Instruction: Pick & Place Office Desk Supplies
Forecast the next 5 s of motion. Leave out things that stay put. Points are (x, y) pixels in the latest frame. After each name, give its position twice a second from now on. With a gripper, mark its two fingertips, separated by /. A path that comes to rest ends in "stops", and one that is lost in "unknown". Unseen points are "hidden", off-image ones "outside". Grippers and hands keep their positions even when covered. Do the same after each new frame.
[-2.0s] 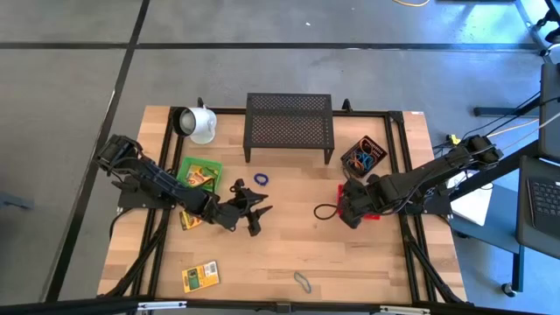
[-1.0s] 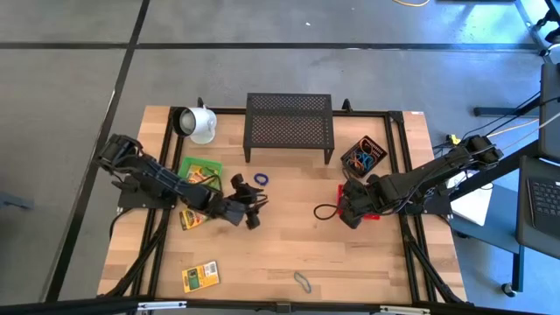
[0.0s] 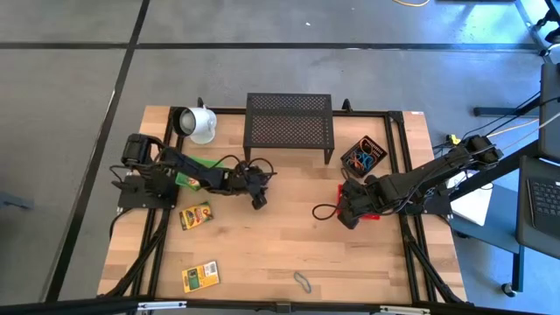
blue tape roll: hidden hidden hidden (274, 227) (269, 246) (274, 245) (278, 233) (279, 227) stops
robot's left gripper: (260, 182)/(265, 191) (262, 190)/(262, 191) (278, 208)/(278, 209) (284, 234)/(283, 236) (273, 256)/(272, 258) (273, 261)/(272, 263) (283, 241)/(282, 243) (282, 237)/(281, 238) (285, 231)/(283, 232) stops
robot's right gripper: (346, 208)/(353, 200) (345, 207)/(352, 198) (340, 209)/(346, 200) (300, 208)/(302, 195) (291, 247)/(284, 233) (284, 241)/(278, 226) (285, 236)/(278, 222) (284, 231)/(277, 219) (285, 233)/(277, 220) (284, 231)/(279, 222) (283, 228)/(281, 226)

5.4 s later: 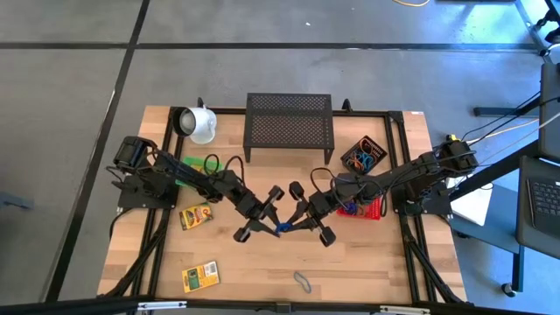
blue tape roll: (283, 227) (280, 221) (278, 219) (292, 211) hidden (355, 209) hidden hidden (350, 207) stops
robot's left gripper: (286, 229)/(282, 233) (282, 224)/(272, 235) (266, 212)/(254, 219) (270, 208)/(266, 218) (269, 211)/(268, 221) (267, 217)/(266, 228) (268, 219)/(268, 230) (267, 223)/(266, 234) (232, 261)/(228, 271) (187, 287)/(190, 293) (176, 283)/(182, 288)
robot's right gripper: (282, 228)/(281, 226) (281, 226)/(280, 224) (279, 223)/(278, 221) (302, 209)/(302, 208) (360, 194)/(361, 193) (362, 200)/(364, 199) (361, 203)/(366, 199) (347, 204)/(354, 198) (307, 232)/(311, 225) (304, 242)/(307, 234) (305, 246)/(308, 238)

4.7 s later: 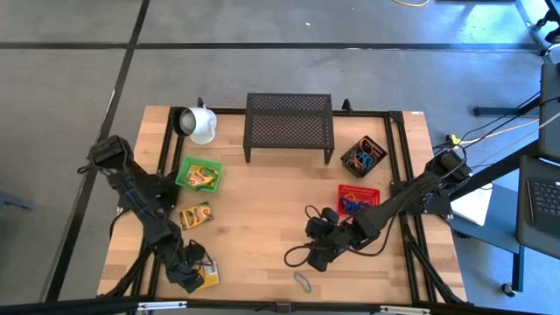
yellow crayon box: (200, 277) (202, 276) (204, 276) (204, 276) (203, 275) (195, 270) (196, 271) (196, 272) (206, 259) (223, 237) (237, 209)
robot's left gripper: (185, 284)/(190, 289) (184, 279)/(189, 284) (188, 269)/(194, 273) (193, 269)/(193, 270) (200, 259)/(200, 259) (204, 256)/(204, 256) (187, 250)/(190, 257) (189, 259)/(192, 268) (191, 262)/(191, 263) (207, 250)/(207, 250) (225, 206)/(225, 206)
robot's right gripper: (305, 245)/(308, 237) (305, 246)/(308, 237) (305, 246)/(308, 237) (305, 246)/(308, 237) (304, 244)/(307, 235) (304, 244)/(306, 236) (304, 244)/(306, 236) (303, 244)/(306, 236) (303, 243)/(305, 235) (298, 229)/(302, 221) (295, 220)/(299, 213)

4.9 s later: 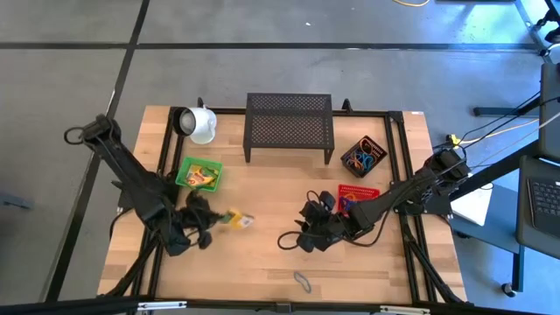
yellow crayon box: (236, 219) (233, 183) (222, 168) (218, 177) (202, 184) (204, 172) (202, 174) stops
robot's left gripper: (223, 217)/(223, 217) (217, 179)/(217, 179) (209, 166)/(209, 166) (209, 176)/(209, 176) (187, 181)/(187, 181) (191, 167)/(191, 167) (189, 165)/(189, 166) (191, 181)/(192, 183) (192, 183)/(198, 190) (200, 214)/(204, 222) (193, 214)/(199, 221)

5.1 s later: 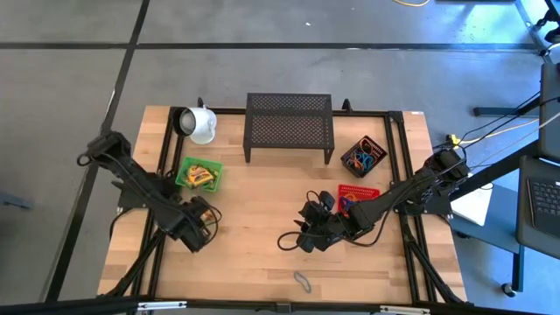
yellow crayon box: (196, 216) hidden hidden hidden (233, 219) (233, 220) (236, 219) (239, 217) stops
robot's left gripper: (191, 214)/(197, 221) (194, 214)/(199, 221) (210, 218)/(214, 225) (237, 220)/(240, 227) (216, 222)/(220, 227) (210, 221)/(217, 228) (214, 221)/(222, 227) (223, 223)/(230, 230) (225, 221)/(232, 228) (229, 219)/(235, 226) (228, 220)/(230, 223)
robot's right gripper: (294, 220)/(299, 213) (294, 221)/(298, 213) (294, 221)/(298, 213) (291, 218)/(295, 211) (271, 228)/(274, 220) (262, 225)/(266, 218) (258, 221)/(261, 213) (259, 218)/(262, 211) (260, 211)/(264, 204) (257, 212)/(260, 204) (256, 213)/(259, 206)

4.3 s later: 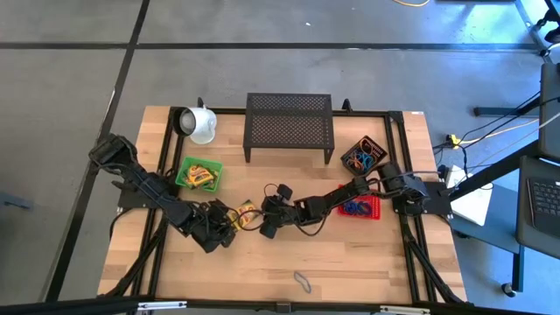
robot's left gripper: (227, 220)/(234, 227) (230, 219)/(234, 224) (226, 220)/(230, 224) (228, 221)/(228, 221) (225, 216)/(225, 216) (218, 218)/(223, 221) (221, 218)/(227, 218) (228, 218)/(234, 218) (227, 218)/(232, 218) (228, 219)/(228, 219) (227, 208)/(227, 208)

